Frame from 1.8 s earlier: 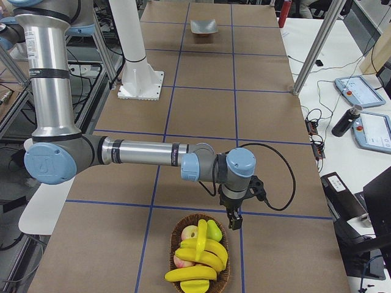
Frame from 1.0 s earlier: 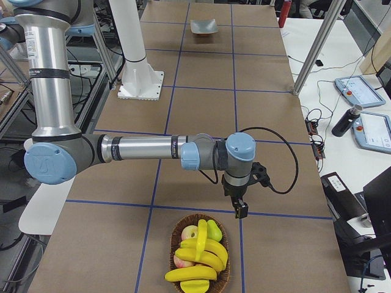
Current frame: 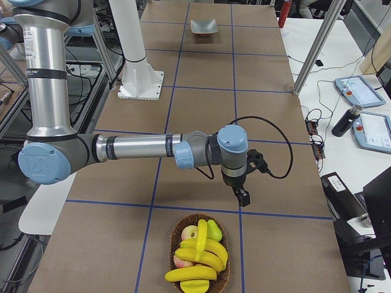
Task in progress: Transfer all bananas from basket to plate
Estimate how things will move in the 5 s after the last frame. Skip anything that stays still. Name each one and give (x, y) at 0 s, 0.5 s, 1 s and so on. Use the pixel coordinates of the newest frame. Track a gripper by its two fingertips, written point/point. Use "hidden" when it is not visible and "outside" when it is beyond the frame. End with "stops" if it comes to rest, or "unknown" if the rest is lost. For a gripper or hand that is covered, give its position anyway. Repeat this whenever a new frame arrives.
yellow banana: (201, 239) (201, 239) (201, 239) (201, 239) (201, 239) (201, 239) (206, 235) (225, 217) (242, 189) (255, 139) (248, 104)
robot's left gripper: outside outside outside outside outside outside outside outside outside outside (235, 8)/(232, 11)
robot's right gripper: (230, 184)/(242, 203) (224, 179)/(239, 194) (204, 197)/(224, 207) (191, 215)/(212, 222) (188, 225)/(209, 234) (191, 234)/(209, 241) (201, 236)/(210, 240) (216, 225)/(225, 229) (244, 187)/(253, 192) (256, 138)/(262, 142) (248, 97)/(253, 101)

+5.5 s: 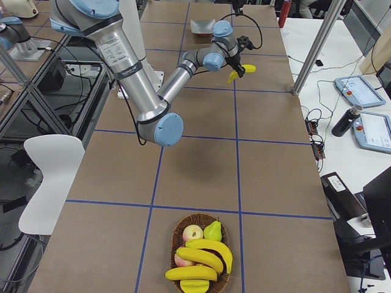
yellow banana: (241, 71) (232, 55) (225, 49) (223, 47) (221, 46) (222, 47) (223, 48) (222, 44) (216, 35) (206, 24) (202, 19)
robot's left gripper: (236, 18)/(239, 17) (230, 32)/(237, 29) (226, 38)/(235, 35) (223, 41)/(232, 38) (221, 44)/(228, 42) (221, 45)/(226, 44) (222, 45)/(226, 44) (223, 40)/(227, 39) (216, 26)/(218, 25) (204, 15)/(205, 15) (203, 16)/(202, 16)
robot's right gripper: (237, 73)/(241, 77) (227, 57)/(231, 60) (221, 51)/(224, 52) (217, 50)/(221, 51) (217, 49)/(220, 50) (217, 47)/(221, 49) (214, 42)/(222, 47) (223, 47)/(231, 54) (238, 67)/(246, 76) (249, 84)/(259, 93) (251, 90)/(262, 99)

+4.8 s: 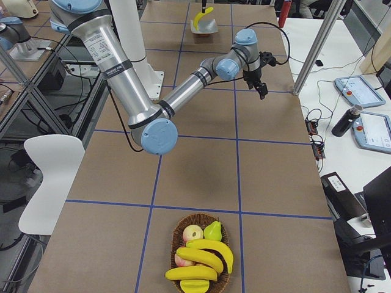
yellow banana: (201, 17) (203, 21) (205, 25) stops
yellow banana: (213, 250) (213, 250) (213, 250) (214, 250) (217, 250) (219, 249) (221, 249) (222, 249) (222, 249) (221, 249) (225, 249)
robot's left gripper: (202, 15)/(202, 15) (204, 16)/(204, 16) (205, 15)/(205, 16) (208, 13)/(207, 13) (213, 8)/(212, 9) (214, 8)/(213, 8) (215, 7)/(214, 8) stops
robot's right gripper: (251, 89)/(262, 98) (252, 90)/(263, 99) (252, 90)/(263, 99) (253, 92)/(263, 102) (254, 120)/(263, 133) (245, 169)/(256, 186) (237, 209)/(248, 230) (242, 220)/(250, 242) (235, 233)/(241, 254) (227, 242)/(232, 260) (231, 244)/(234, 253)

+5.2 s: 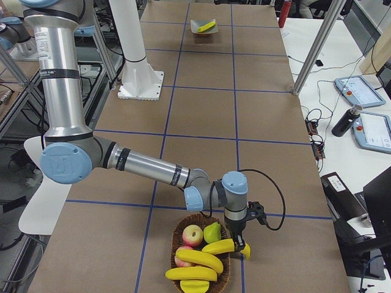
yellow banana: (227, 248) (249, 219) (259, 182) (250, 131) (241, 79) (234, 63) (227, 50) (221, 37) (217, 32) (215, 27) (212, 23)
robot's left gripper: (217, 7)/(215, 7) (217, 7)/(215, 7) (221, 6)/(218, 6) (227, 9)/(223, 9) (230, 17)/(227, 16) (225, 27)/(224, 24) (215, 34)/(211, 30) (208, 39)/(203, 34) (205, 39)/(203, 37) (206, 39)/(204, 37) (205, 30)/(204, 30)
robot's right gripper: (234, 241)/(237, 250) (254, 223)/(258, 231) (271, 176)/(274, 183) (261, 115)/(262, 121) (245, 74)/(244, 80) (235, 52)/(234, 58) (226, 37)/(224, 43) (221, 31)/(220, 37) (221, 30)/(220, 37) (226, 26)/(224, 42) (235, 52)/(234, 66)

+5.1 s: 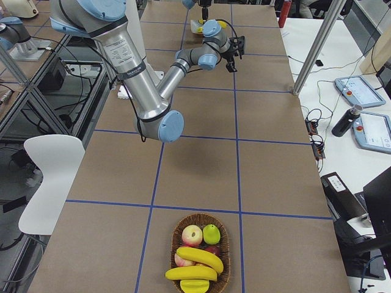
yellow banana: (211, 23) (204, 20) stops
robot's left gripper: (204, 30)/(204, 29) (196, 26)/(196, 26) (191, 21)/(190, 23) (194, 24)/(194, 26) (198, 21)/(196, 25) (202, 17)/(200, 20) (214, 12)/(212, 13) (217, 12)/(215, 12) stops
robot's right gripper: (236, 56)/(235, 70) (247, 83)/(248, 97) (250, 97)/(253, 111) (251, 98)/(253, 112) (250, 99)/(253, 113) (251, 102)/(253, 116) (247, 128)/(252, 142) (233, 183)/(241, 201) (214, 226)/(221, 249) (203, 244)/(206, 268) (203, 252)/(204, 273)

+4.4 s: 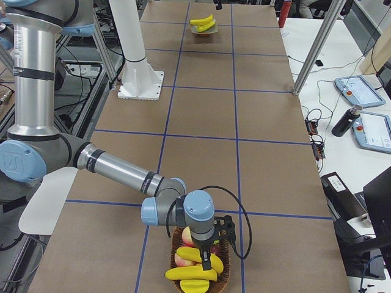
yellow banana: (201, 258) (200, 261) (201, 261) (212, 245) (233, 198) (254, 151) (266, 108) (253, 76) (241, 58) (232, 49) (227, 45)
robot's left gripper: (219, 11)/(217, 12) (220, 11)/(217, 12) (220, 12)/(217, 12) (220, 12)/(217, 12) (223, 12)/(220, 12) (225, 22)/(223, 19) (223, 33)/(222, 29) (217, 40)/(217, 34) (213, 42)/(212, 36) (210, 44)/(209, 38) (209, 44)/(208, 38)
robot's right gripper: (205, 240)/(208, 264) (203, 250)/(204, 274) (205, 256)/(205, 267) (218, 246)/(219, 257) (255, 215)/(258, 225) (279, 155)/(280, 163) (269, 100)/(268, 107) (256, 68)/(253, 74) (240, 51)/(238, 57) (231, 42)/(229, 49) (225, 38)/(223, 45)

